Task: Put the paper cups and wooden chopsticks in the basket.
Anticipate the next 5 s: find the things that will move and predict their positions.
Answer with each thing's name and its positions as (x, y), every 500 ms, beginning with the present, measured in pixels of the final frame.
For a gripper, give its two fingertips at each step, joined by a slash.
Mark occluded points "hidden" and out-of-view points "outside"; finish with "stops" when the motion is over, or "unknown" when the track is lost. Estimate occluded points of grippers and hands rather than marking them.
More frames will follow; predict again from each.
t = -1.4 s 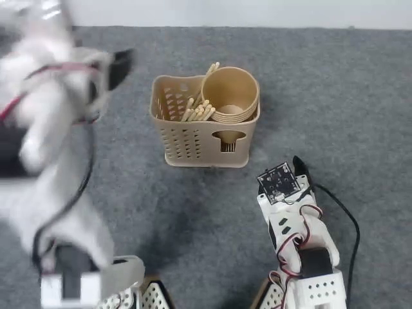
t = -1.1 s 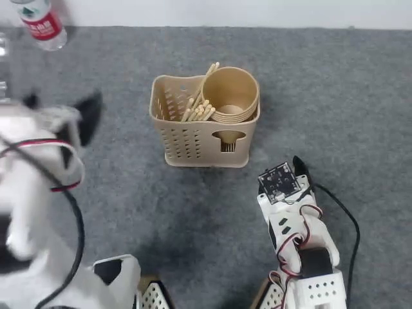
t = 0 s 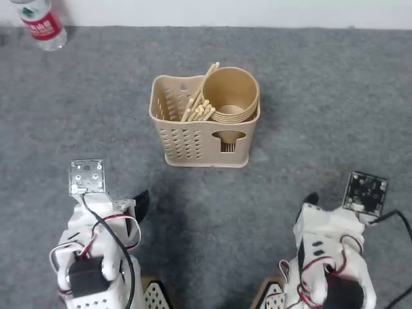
left gripper: (103, 197)/(147, 190) (109, 196)/(151, 188) (119, 201)/(163, 197) (122, 202)/(166, 200) (122, 202)/(157, 201) (122, 203)/(133, 203) (122, 203)/(129, 203) stops
right gripper: (314, 192)/(324, 207) (286, 203)/(303, 207) (293, 212)/(306, 213) (285, 212)/(297, 211) (283, 211)/(294, 210) (289, 211)/(300, 211) stops

